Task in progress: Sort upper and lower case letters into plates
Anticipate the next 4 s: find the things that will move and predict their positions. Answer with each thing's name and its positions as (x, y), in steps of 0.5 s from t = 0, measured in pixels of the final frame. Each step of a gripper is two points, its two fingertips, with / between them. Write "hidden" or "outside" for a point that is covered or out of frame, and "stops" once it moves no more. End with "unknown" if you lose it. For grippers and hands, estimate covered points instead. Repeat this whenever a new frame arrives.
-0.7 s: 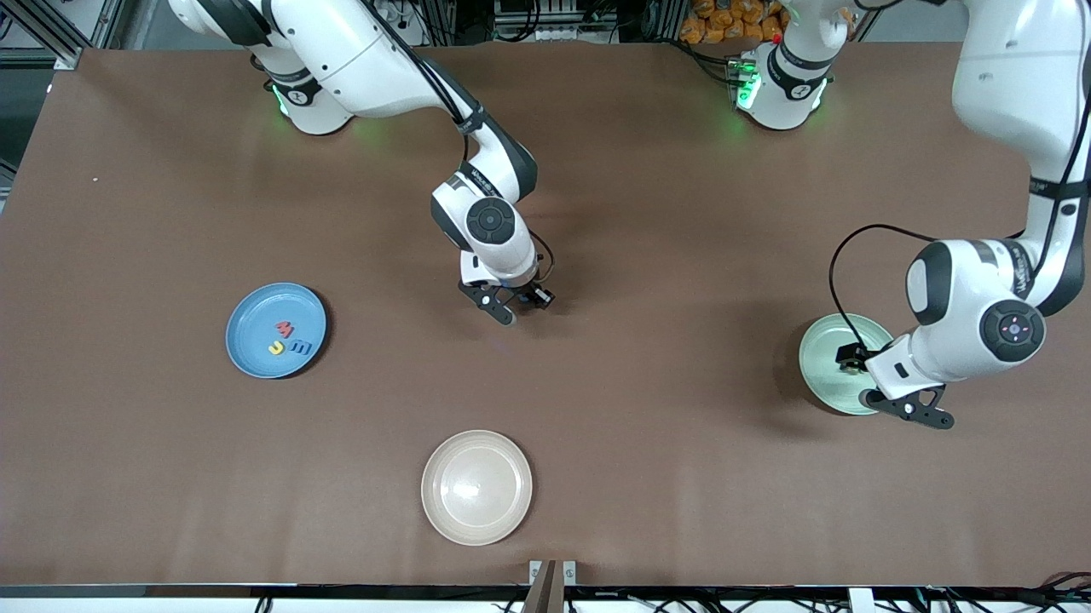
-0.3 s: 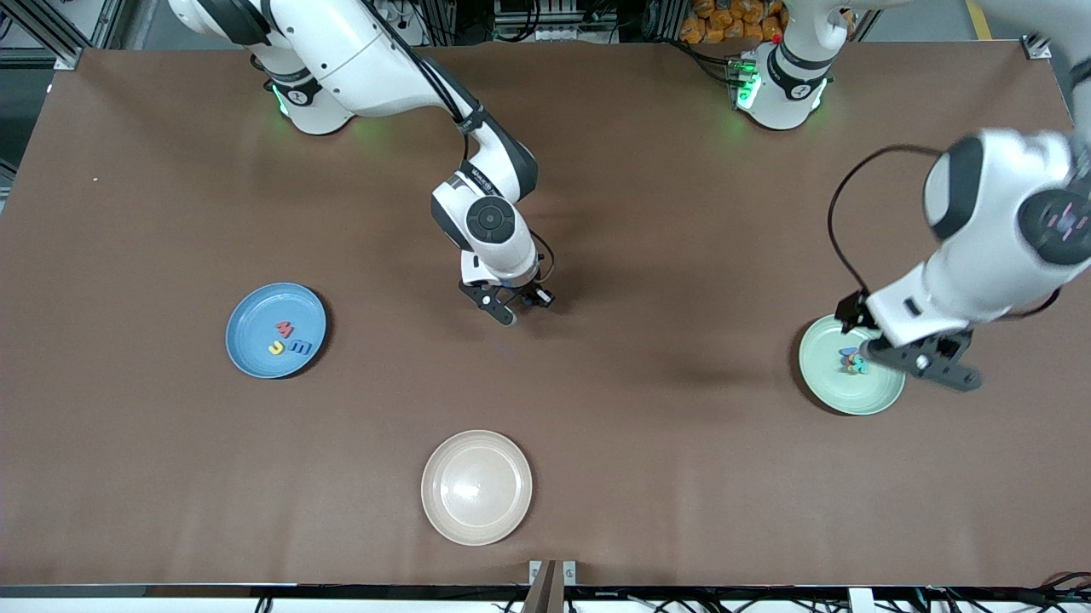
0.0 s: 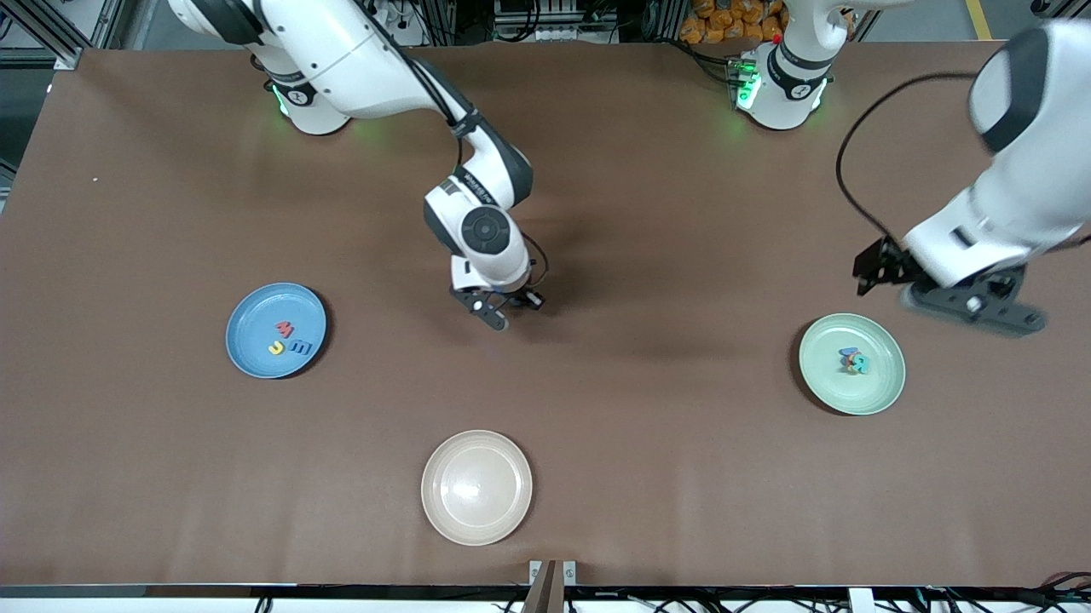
robot's left gripper: (860, 295)/(929, 313) (913, 257)/(985, 266) (912, 250)/(984, 255) (912, 245)/(983, 246) (923, 236)/(996, 237) (926, 237)/(999, 237) (921, 236)/(994, 236) (937, 229)/(1011, 229) (937, 229)/(1011, 229)
robot's right gripper: (516, 293)/(526, 300) (412, 298)/(424, 305) (293, 321)/(306, 324) (273, 328)/(285, 331) (239, 321)/(283, 328) (163, 295)/(221, 302) (102, 240)/(171, 243) (106, 233)/(176, 234) (112, 218)/(181, 218)

